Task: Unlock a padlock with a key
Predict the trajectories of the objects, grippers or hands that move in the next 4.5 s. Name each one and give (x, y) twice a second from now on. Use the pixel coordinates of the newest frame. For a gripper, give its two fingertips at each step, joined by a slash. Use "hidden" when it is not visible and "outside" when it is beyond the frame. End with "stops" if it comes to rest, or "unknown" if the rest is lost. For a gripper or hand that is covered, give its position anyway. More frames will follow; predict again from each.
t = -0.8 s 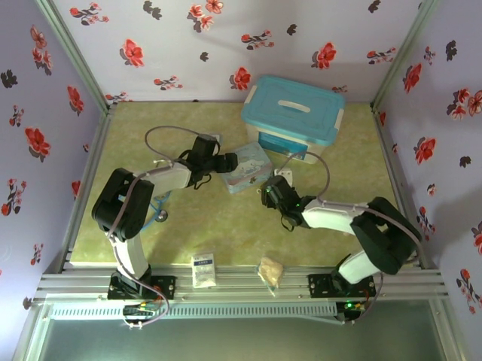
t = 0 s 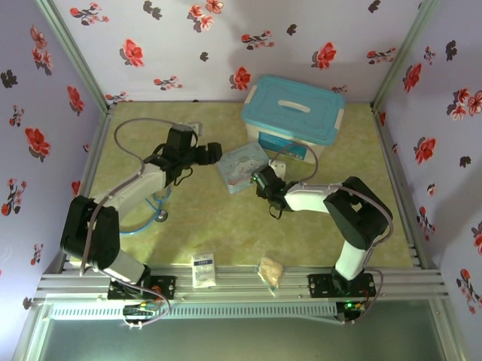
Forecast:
brass padlock with key: (258, 183) (260, 183) hidden hidden (282, 205) (291, 210) (295, 213) stops
robot's left gripper: (197, 147)/(218, 146) (187, 169)/(207, 166) (187, 171)/(207, 168) (194, 187)/(212, 184) (194, 191)/(212, 188) (193, 192)/(211, 189) (176, 183)/(199, 179) (133, 169)/(160, 162) (123, 172)/(150, 167) (128, 169)/(153, 165)
robot's right gripper: (264, 184)/(275, 186) (264, 183)/(273, 185) (273, 190)/(287, 190) (270, 189)/(283, 188) (277, 195)/(285, 194) (289, 207)/(297, 206) (288, 202)/(303, 201) (323, 170)/(351, 179) (338, 172)/(363, 180) (328, 167)/(354, 173)

